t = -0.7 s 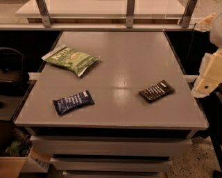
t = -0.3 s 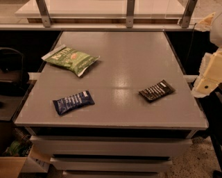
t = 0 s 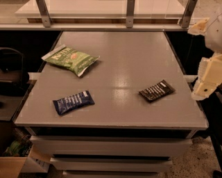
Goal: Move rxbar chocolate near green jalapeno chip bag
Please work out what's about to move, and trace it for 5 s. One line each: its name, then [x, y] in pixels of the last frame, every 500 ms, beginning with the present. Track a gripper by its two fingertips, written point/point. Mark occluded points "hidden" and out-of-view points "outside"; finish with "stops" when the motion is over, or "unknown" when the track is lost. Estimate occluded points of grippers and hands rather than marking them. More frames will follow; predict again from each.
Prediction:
black rxbar chocolate bar: [157, 91] [157, 91] [157, 91] [157, 91] [157, 91] [157, 91] [157, 91] [157, 91] [157, 91] [156, 90] [151, 86]
robot gripper: [188, 32]/[193, 98] [170, 49]/[190, 108] [160, 57]/[188, 111] [155, 62]/[188, 112] [150, 64]/[186, 111] [144, 66]/[183, 108] [140, 68]/[179, 107] [137, 72]/[172, 106] [141, 80]/[166, 104] [145, 86]/[160, 100] [142, 83]/[154, 95]

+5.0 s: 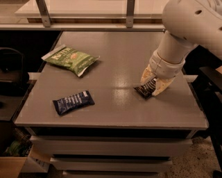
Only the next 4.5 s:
black rxbar chocolate bar: [151, 86] [149, 78] [148, 69] [140, 61] [122, 57] [107, 58] [97, 60] [92, 60] [92, 66] [94, 72]
robot gripper: [142, 83]/[154, 95] [141, 75]/[153, 87] [139, 66]/[152, 78] [132, 57]/[145, 69] [114, 54]/[128, 65] [98, 56]/[112, 65] [88, 58]/[102, 67] [84, 58]/[97, 67] [77, 58]/[99, 69] [72, 57]/[102, 71]

